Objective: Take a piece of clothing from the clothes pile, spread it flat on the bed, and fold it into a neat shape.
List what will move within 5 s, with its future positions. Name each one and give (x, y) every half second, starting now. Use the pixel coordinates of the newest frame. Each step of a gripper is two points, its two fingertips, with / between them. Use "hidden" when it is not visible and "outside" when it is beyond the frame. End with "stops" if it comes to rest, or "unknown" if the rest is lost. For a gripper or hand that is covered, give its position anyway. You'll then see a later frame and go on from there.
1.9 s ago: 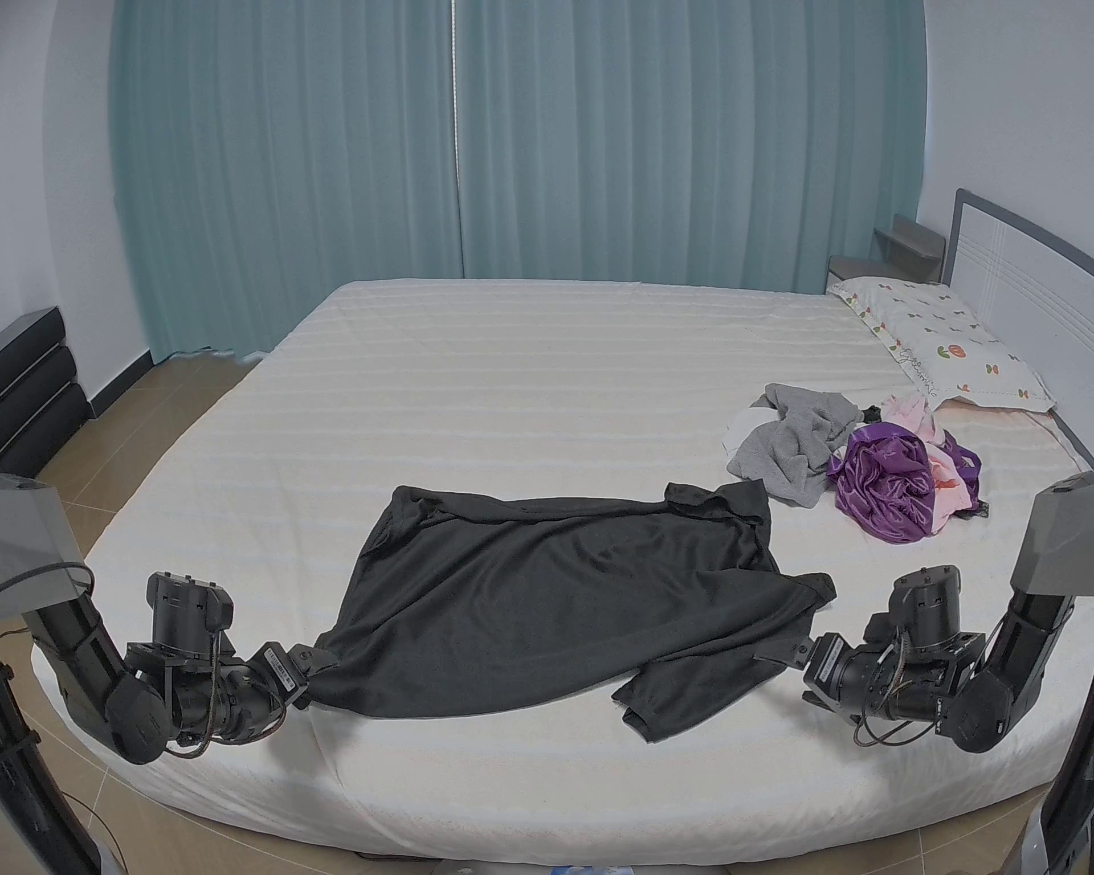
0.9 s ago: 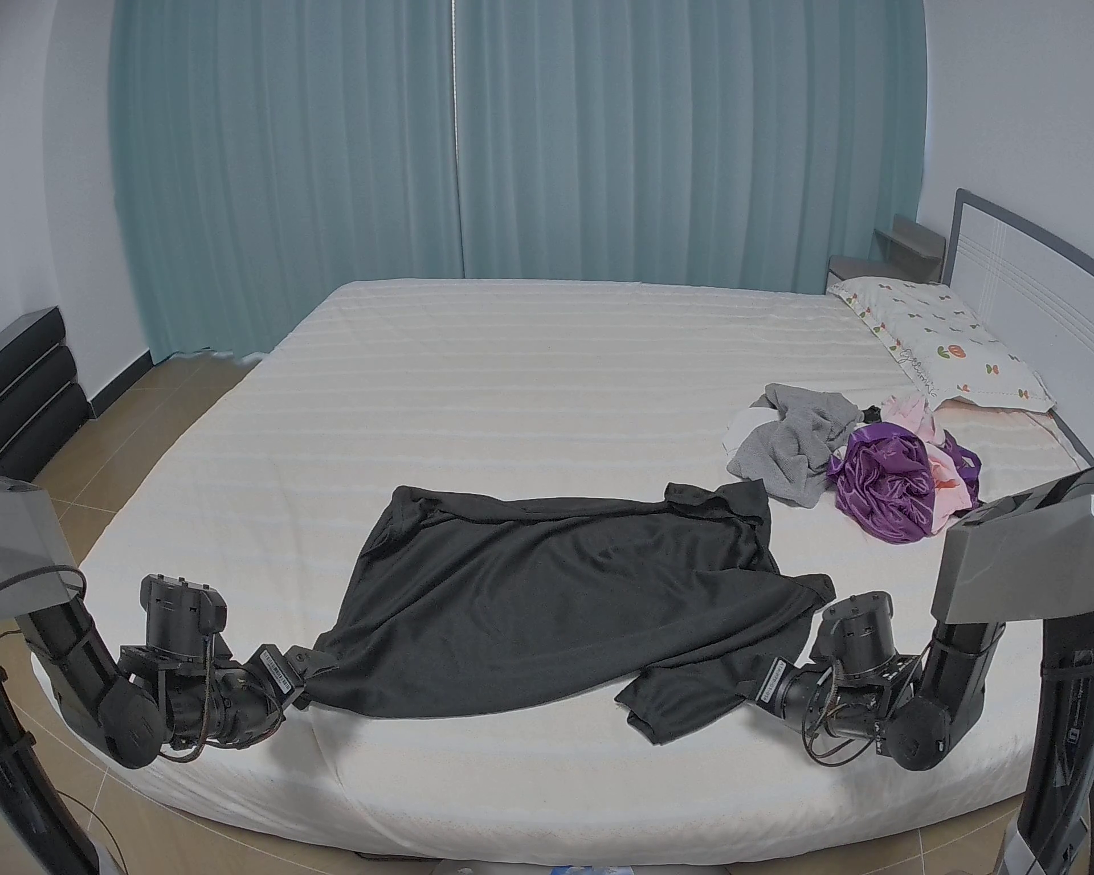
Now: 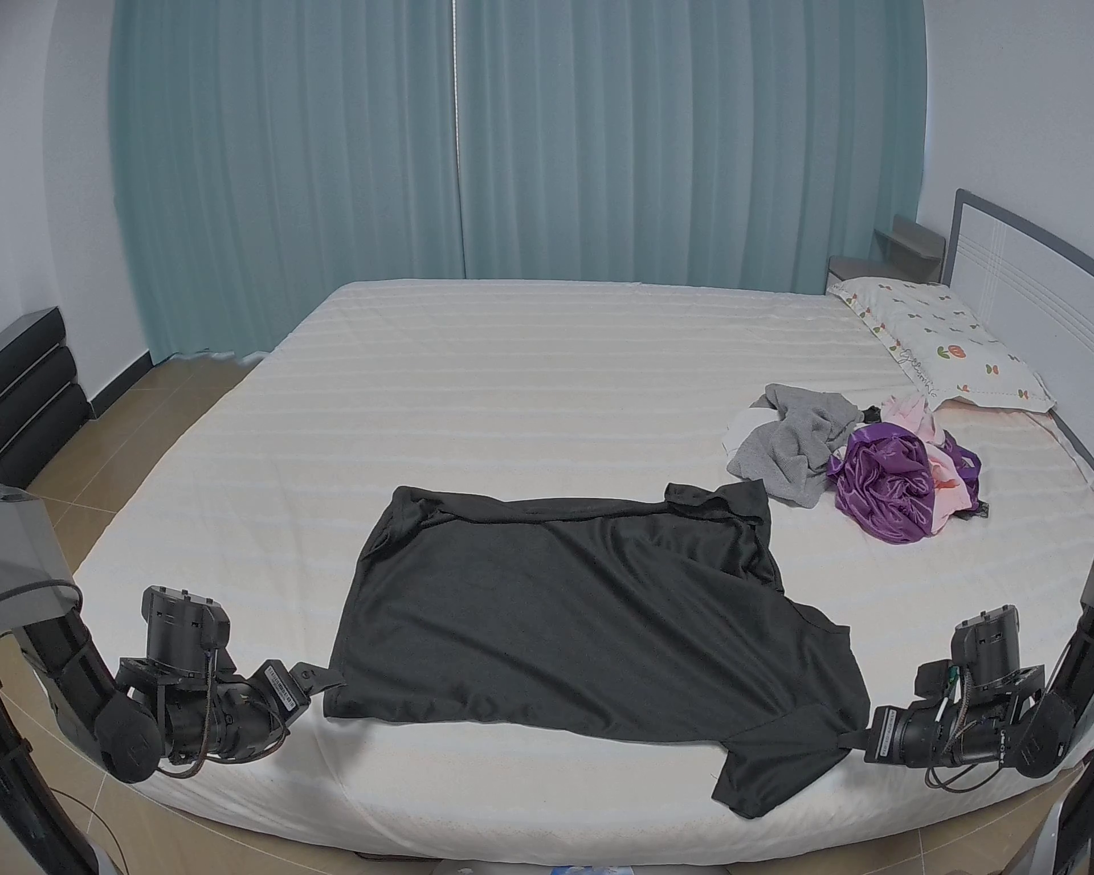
black T-shirt: (595, 625) (598, 627) (598, 627) (593, 632) (591, 637) (589, 641) (587, 639) (586, 633) (585, 627) (575, 620) (573, 619)
robot's left gripper: (287, 727)/(340, 678) (317, 721)/(374, 676) (338, 713)/(375, 686) (316, 713)/(320, 710) (303, 729)/(307, 728) (309, 741)/(313, 739) (307, 738)/(311, 736) (308, 730)/(312, 728) (299, 710)/(302, 707) stops
robot's right gripper: (843, 740)/(846, 740) (850, 741)/(853, 741) (847, 745)/(849, 746) (848, 746)/(851, 746) (845, 756)/(848, 756) (807, 733)/(856, 739) (831, 695)/(878, 717) (845, 684)/(851, 688) (838, 621)/(841, 623) (803, 591)/(805, 593) (766, 575)/(806, 602)

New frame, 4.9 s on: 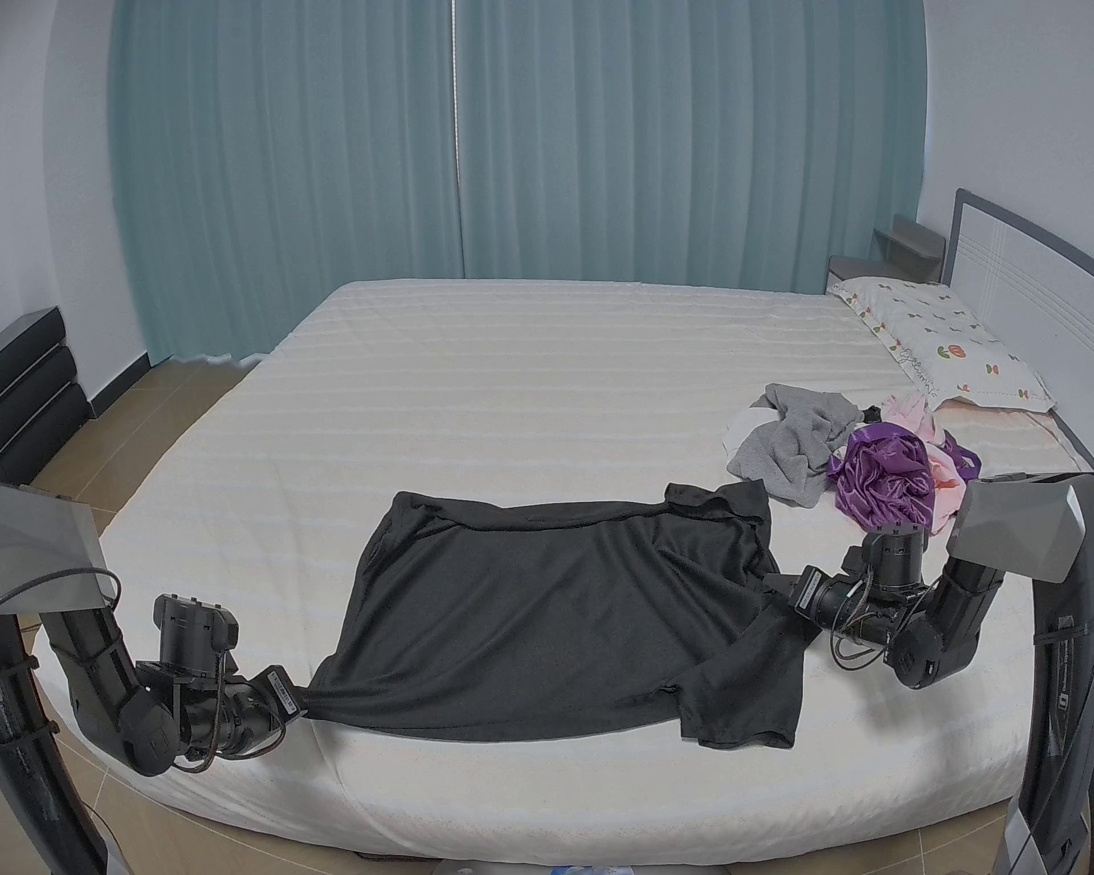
black T-shirt: (573, 619) (574, 619) (576, 620) (576, 620) (580, 626) (579, 643) (575, 659) stops
robot's left gripper: (296, 704)/(300, 702) (296, 706)/(299, 704) (296, 708)/(300, 706) (296, 710)/(300, 707) (292, 717)/(296, 715) (282, 732)/(287, 731) (269, 763)/(274, 763) (265, 774)/(292, 772) (248, 765)/(321, 755) (257, 753)/(326, 735) (260, 752)/(329, 733)
robot's right gripper: (770, 580)/(795, 596) (798, 604)/(839, 635) (766, 683)/(813, 705) (785, 697)/(792, 701) (825, 717)/(827, 718) (851, 758)/(853, 759) (868, 783)/(871, 784) (856, 802)/(865, 801) (831, 759)/(876, 762) (826, 715)/(858, 722) (846, 752)/(849, 752)

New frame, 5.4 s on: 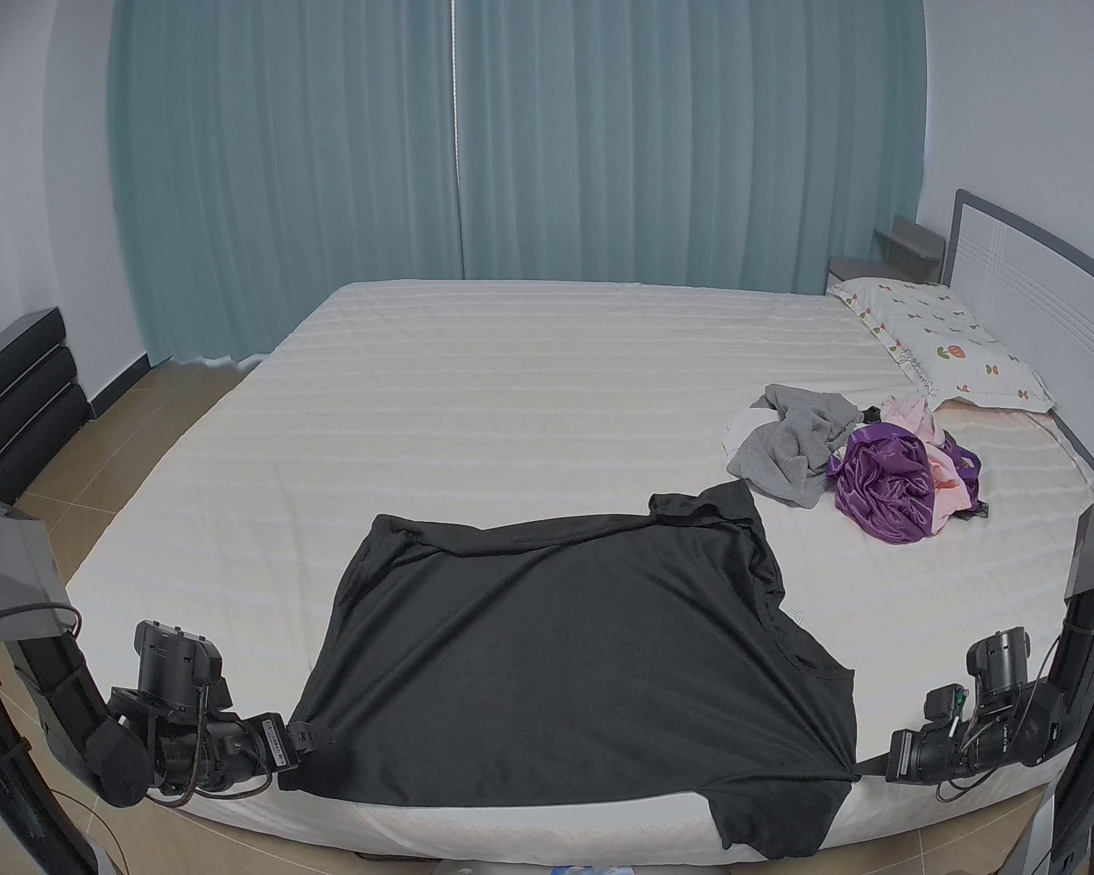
black T-shirt: (574, 668) (574, 668) (578, 670) (606, 675) (617, 677) (617, 677) (617, 677) (614, 674) (611, 671) (608, 667) (603, 664)
robot's left gripper: (260, 753)/(329, 734) (262, 745)/(330, 726) (267, 735)/(332, 707) (269, 731)/(331, 698) (284, 665)/(342, 623) (330, 565)/(386, 519) (389, 518)/(442, 477) (404, 539)/(456, 509) (398, 515)/(402, 513) (377, 496)/(380, 494) (364, 486)/(368, 484)
robot's right gripper: (854, 770)/(857, 771) (836, 738)/(879, 748) (858, 672)/(893, 703) (863, 662)/(897, 694) (866, 645)/(897, 683) (857, 652)/(888, 690) (851, 660)/(882, 698) (851, 663)/(884, 701) (854, 651)/(886, 689) (841, 579)/(877, 616) (769, 507)/(812, 545)

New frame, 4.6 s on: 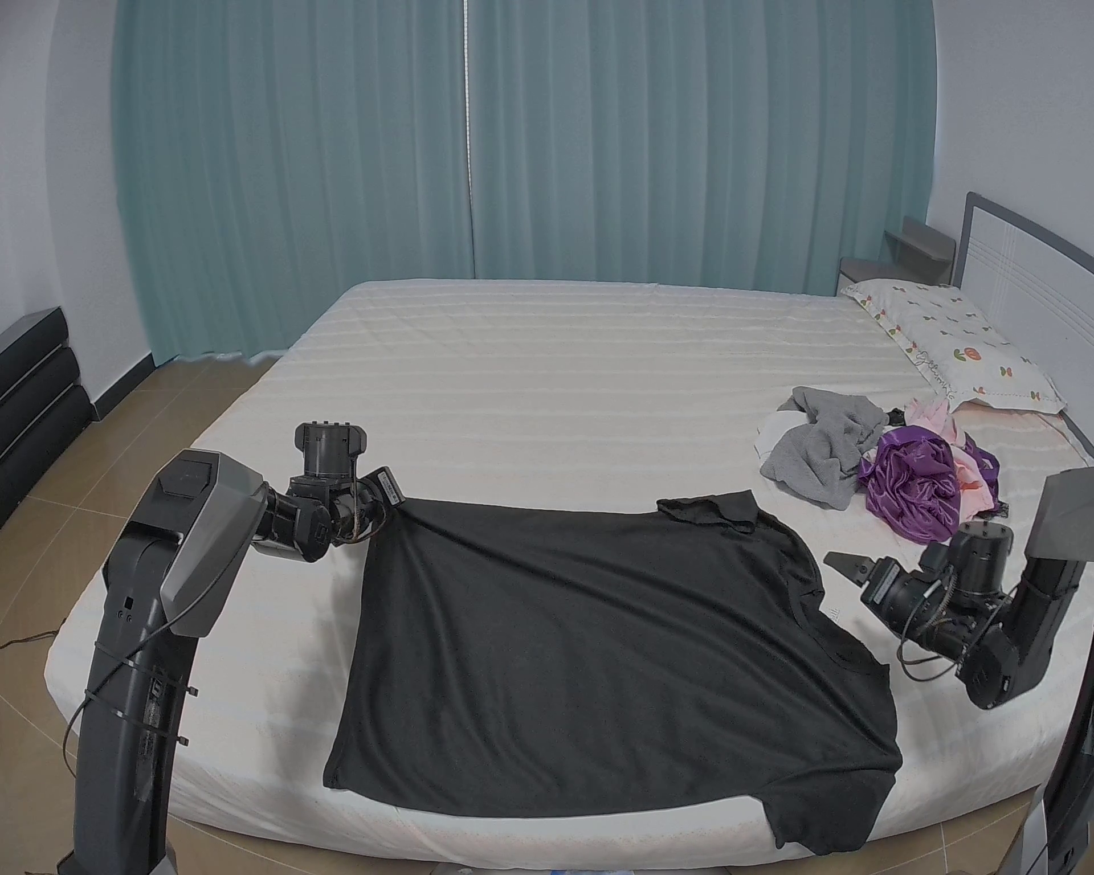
black T-shirt: (607, 666) (603, 663) (598, 660) (598, 660) (600, 648) (598, 643) (597, 637) (597, 643) (597, 643) (597, 643) (595, 629)
robot's left gripper: (376, 494)/(379, 492) (362, 485)/(365, 483) (360, 488)/(364, 486) (362, 493)/(365, 491) (364, 484)/(367, 482) (357, 468)/(360, 467) (364, 480)/(367, 478) (343, 503)/(393, 475) (315, 527)/(369, 490) (284, 611)/(338, 565) (284, 679)/(336, 629)
robot's right gripper: (828, 561)/(865, 598) (757, 500)/(801, 537) (732, 507)/(785, 526) (763, 521)/(766, 523) (797, 488)/(799, 490) (806, 463)/(809, 465) (796, 477)/(799, 478) (773, 482)/(818, 508) (808, 486)/(849, 527) (838, 557)/(874, 604) (844, 619)/(874, 668)

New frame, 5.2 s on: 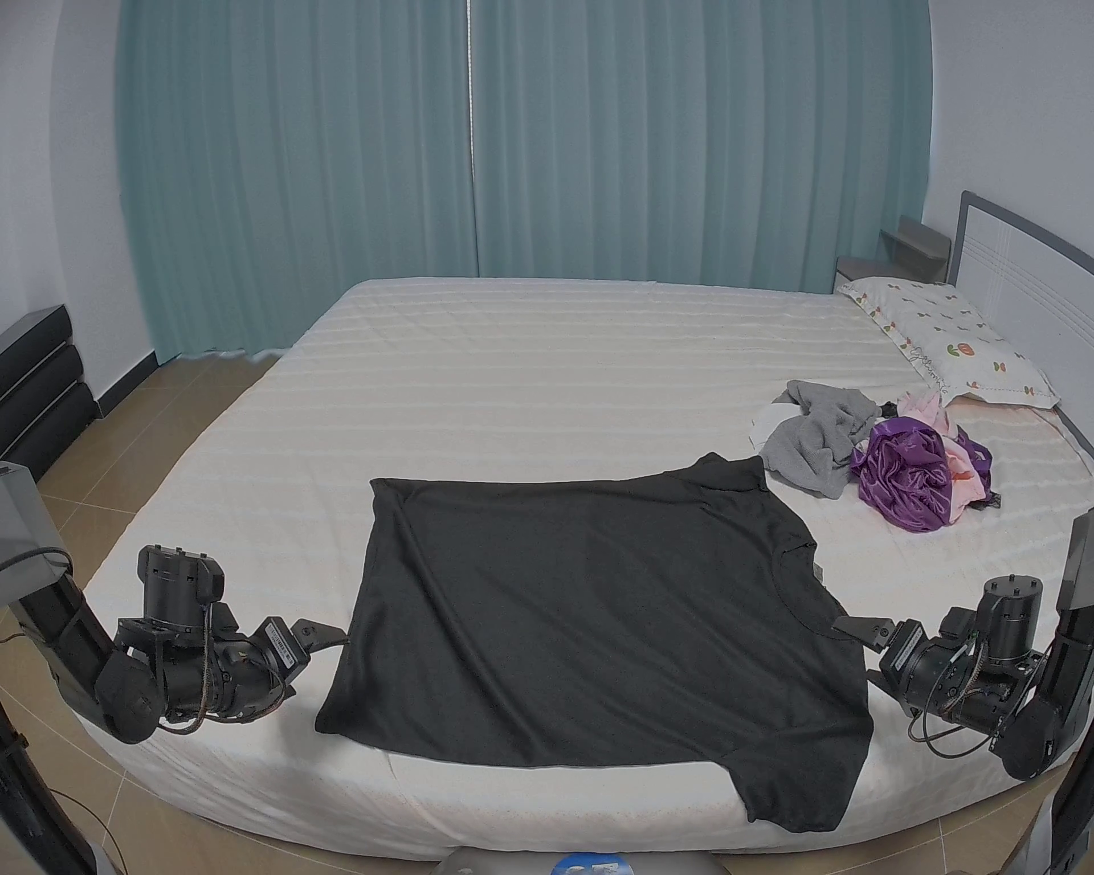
black T-shirt: (595, 624) (579, 624) (564, 624) (561, 624) stops
robot's left gripper: (292, 686)/(342, 636) (305, 694)/(355, 641) (295, 700)/(345, 648) (274, 724)/(327, 674) (274, 728)/(325, 679) (298, 714)/(303, 709) (283, 728)/(286, 726) (271, 739)/(275, 737) (268, 750)/(272, 748) (269, 744)/(273, 742) (256, 755)/(314, 729)
robot's right gripper: (839, 625)/(870, 673) (837, 629)/(868, 677) (837, 630)/(869, 678) (838, 630)/(870, 678) (837, 633)/(869, 681) (834, 637)/(867, 684) (834, 639)/(866, 686) (835, 637)/(868, 685) (831, 646)/(865, 692) (817, 670)/(856, 712) (817, 671)/(856, 713)

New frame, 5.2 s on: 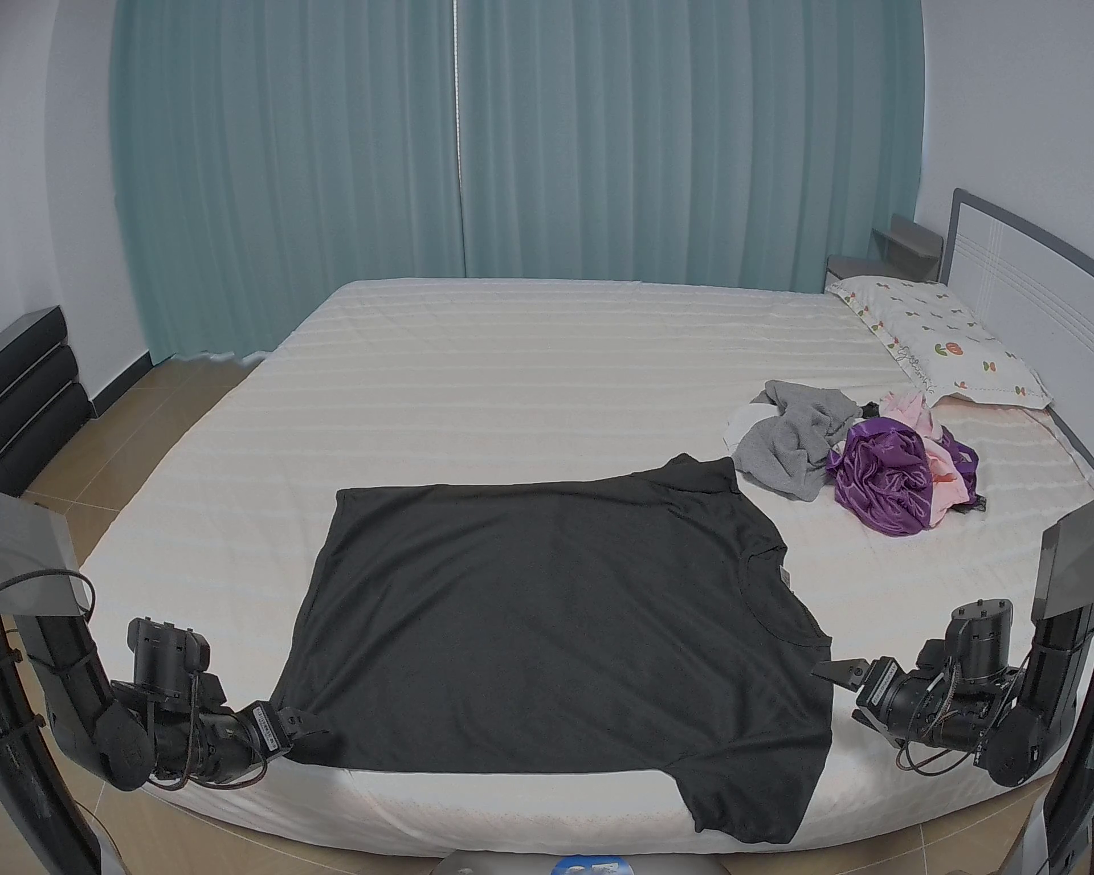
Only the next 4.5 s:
robot's left gripper: (266, 755)/(324, 725) (272, 746)/(324, 708) (288, 731)/(291, 729) stops
robot's right gripper: (817, 671)/(856, 713) (817, 670)/(856, 712) (808, 679)/(851, 716) (800, 684)/(847, 716) (821, 668)/(823, 670) (820, 642)/(822, 644) (807, 624)/(851, 656) (818, 682)/(864, 703) (806, 708)/(856, 721) (793, 727)/(843, 737)

